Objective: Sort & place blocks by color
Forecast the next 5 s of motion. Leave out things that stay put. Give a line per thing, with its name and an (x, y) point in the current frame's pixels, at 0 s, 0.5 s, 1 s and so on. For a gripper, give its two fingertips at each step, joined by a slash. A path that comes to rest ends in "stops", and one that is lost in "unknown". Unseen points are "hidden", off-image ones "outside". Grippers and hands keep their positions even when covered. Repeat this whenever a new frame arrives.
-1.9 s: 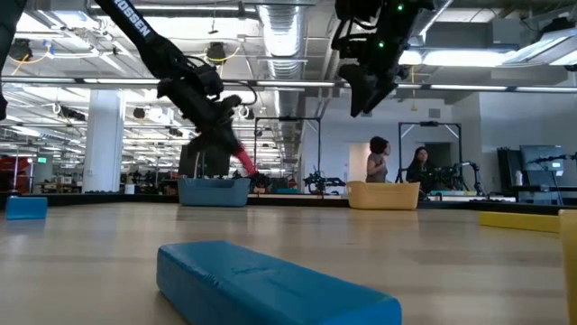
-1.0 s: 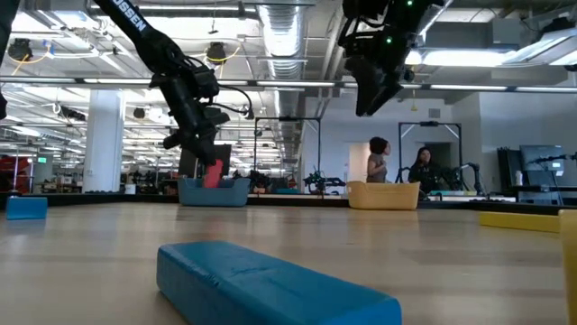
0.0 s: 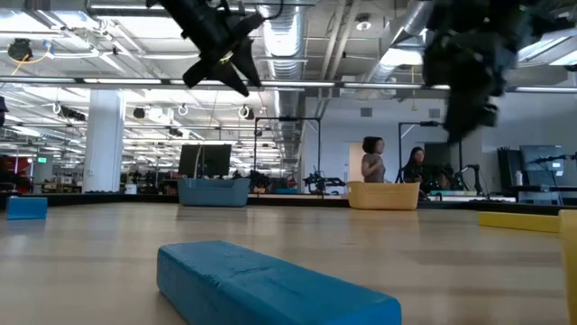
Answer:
long flat yellow block: (521, 221) (521, 221) (521, 221) (521, 221) (521, 221) (522, 221) (517, 203) (465, 116) (396, 36) (389, 34) (381, 31)
robot's left gripper: (249, 94)/(259, 87) (252, 73)/(265, 61) (287, 31)/(297, 12) outside (294, 13)/outside (279, 37)/(286, 19) (271, 51)/(279, 36) (294, 33)/(303, 18) (328, 33)/(338, 12) (333, 37)/(346, 3) (337, 17)/outside
robot's right gripper: (441, 127)/(446, 144) (487, 187)/(491, 194) (466, 191)/(480, 201) (456, 166)/(470, 174) (494, 178)/(513, 184) (529, 239)/(554, 236) (530, 217)/(538, 217) (455, 117)/(458, 116) (393, 35)/(394, 34) (361, 25)/(363, 23) (377, 26)/(380, 23)

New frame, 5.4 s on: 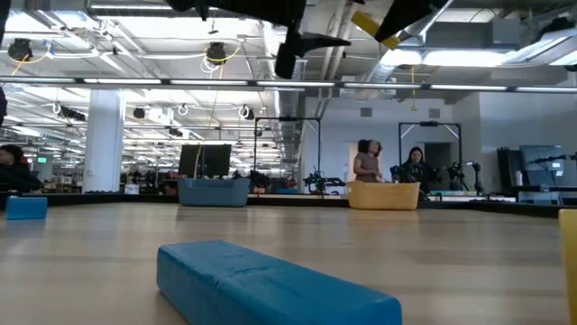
long flat yellow block: (375, 30) (375, 30) (375, 36) (364, 56) (346, 73) (358, 101) hidden hidden hidden hidden hidden
robot's left gripper: (353, 39)/(365, 3) (365, 35)/(373, 9) (367, 36)/(369, 31) (358, 53)/(359, 49) (338, 71)/(339, 67) (351, 98)/(353, 96) (370, 150)/(372, 149) (361, 163)/(370, 157) (365, 155)/(373, 148) (367, 117)/(373, 113) (375, 92)/(381, 89)
robot's right gripper: (377, 39)/(379, 36) (376, 39)/(377, 36) (376, 42)/(378, 39) (421, 41)/(428, 42) (451, 22)/(454, 25) (457, 39)/(464, 45) (455, 64)/(467, 68) (454, 82)/(466, 85) (454, 81)/(464, 84) (463, 80)/(470, 91) (472, 42)/(472, 71)

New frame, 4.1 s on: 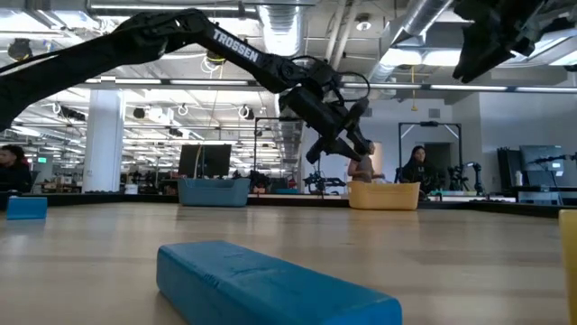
thick yellow block: (572, 268) (572, 268) (572, 268) (571, 268) (571, 268) (560, 262) (533, 205) (509, 140) (494, 86) (481, 35) (468, 22)
robot's left gripper: (363, 157)/(371, 151) (365, 108)/(371, 104) (380, 84)/(387, 82) (387, 55)/(393, 48) outside (235, 15)/(234, 1) (228, 34)/(228, 18) (234, 78)/(243, 48) (294, 56)/(301, 16) (328, 22)/outside (345, 16)/outside
robot's right gripper: (454, 79)/(463, 82) (465, 76)/(471, 91) (471, 36)/(472, 70) (456, 56)/(470, 93) (491, 59)/(500, 113) outside outside (512, 186)/(513, 190) (482, 63)/(485, 67) (482, 47)/(484, 50) (452, 9)/(454, 13)

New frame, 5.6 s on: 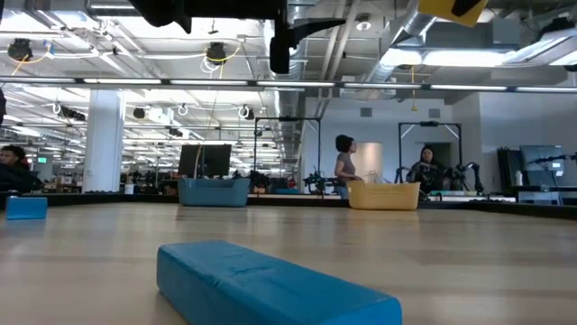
thick yellow block: (453, 6) (446, 21) (472, 66) (462, 71) (453, 70) (446, 72) (423, 78) (403, 85) (396, 90) (393, 88) (391, 86)
robot's left gripper: (346, 18)/outside (345, 24)/outside (340, 43)/(348, 6) (356, 66)/(365, 33) (424, 71)/(439, 38) (428, 79)/(444, 49) (412, 89)/(425, 62) (397, 91)/(405, 72) (388, 92)/(394, 76) stops
robot's right gripper: (455, 17)/(455, 18) (446, 35)/(447, 32) (470, 74)/(471, 70) (454, 83)/(453, 80) (462, 82)/(459, 82) (446, 77)/(445, 79) (424, 80)/(426, 81) (396, 93)/(400, 95) (393, 96)/(398, 98) (389, 92)/(394, 93) (386, 88)/(391, 89)

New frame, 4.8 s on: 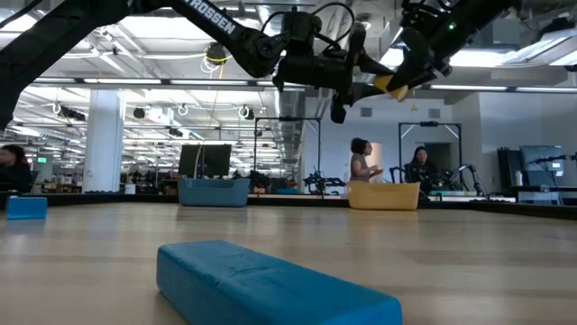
thick yellow block: (391, 86) (391, 86) (387, 100) (375, 136) (364, 172) hidden hidden hidden hidden hidden hidden
robot's left gripper: (387, 89)/(393, 75) (387, 86)/(391, 77) (379, 95)/(383, 87) (350, 156)/(355, 150) (354, 159)/(363, 150) (363, 155)/(375, 135) (343, 107)/(353, 96) (297, 90)/(306, 75) (243, 92)/(261, 72) (180, 83)/(195, 65) (123, 78)/(136, 70)
robot's right gripper: (387, 89)/(392, 90) (386, 88)/(391, 89) (389, 92)/(396, 94) (406, 112)/(419, 116) (407, 113)/(419, 118) (406, 112)/(418, 117) (415, 116)/(425, 123) (447, 119)/(448, 132) (404, 70)/(397, 92) (461, 109)/(461, 123) outside

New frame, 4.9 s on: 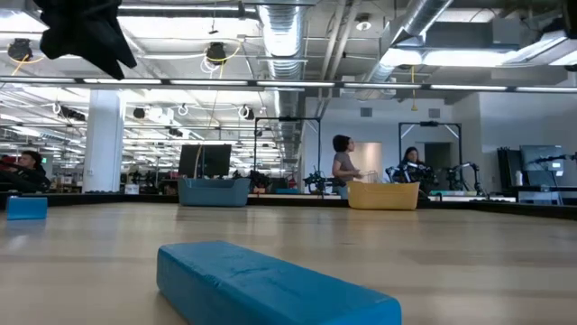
tan wooden block: hidden hidden hidden hidden hidden hidden (435, 27) (413, 27) (382, 29) (381, 16) (372, 28)
robot's left gripper: (124, 78)/(135, 68) (128, 83)/(137, 78) (133, 99)/(140, 95) (167, 97)/(171, 88) (195, 79)/(201, 62) (257, 50)/(265, 20) outside (345, 50)/(347, 1) (387, 43)/outside (391, 15)/outside (381, 26)/(380, 11)
robot's right gripper: outside outside outside outside outside (552, 106)/(550, 115) outside (414, 21)/(415, 30) (381, 16)/(380, 23) outside/(383, 4) (376, 16)/(377, 23)

